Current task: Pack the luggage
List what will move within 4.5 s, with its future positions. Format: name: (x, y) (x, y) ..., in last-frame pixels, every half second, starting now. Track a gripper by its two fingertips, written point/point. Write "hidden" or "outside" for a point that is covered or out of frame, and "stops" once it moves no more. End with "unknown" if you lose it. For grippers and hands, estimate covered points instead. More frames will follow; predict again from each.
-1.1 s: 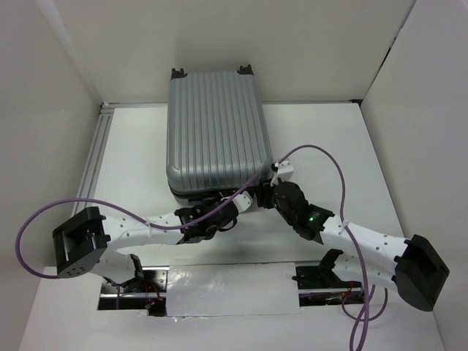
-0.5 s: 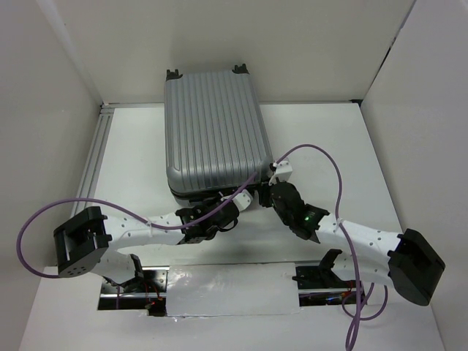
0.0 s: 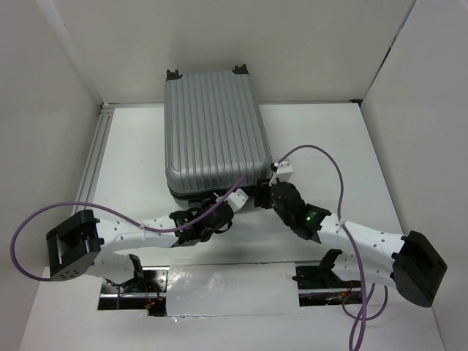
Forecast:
robot's left gripper: (215, 204)/(215, 204) (216, 204)/(216, 204) (216, 204)/(216, 204) (215, 204)/(215, 204) (221, 201)/(221, 201) (222, 198)/(222, 198) (213, 195)/(213, 195) (206, 192)/(206, 192) (201, 193)/(207, 195) (174, 197)/(199, 201)
robot's right gripper: (253, 190)/(266, 188) (253, 193)/(266, 191) (256, 192)/(261, 191) (263, 190)/(263, 190) (279, 181)/(279, 181) (280, 174)/(280, 174) (271, 153)/(271, 153) (256, 140)/(256, 140) (263, 139)/(266, 138) (291, 106)/(317, 106)

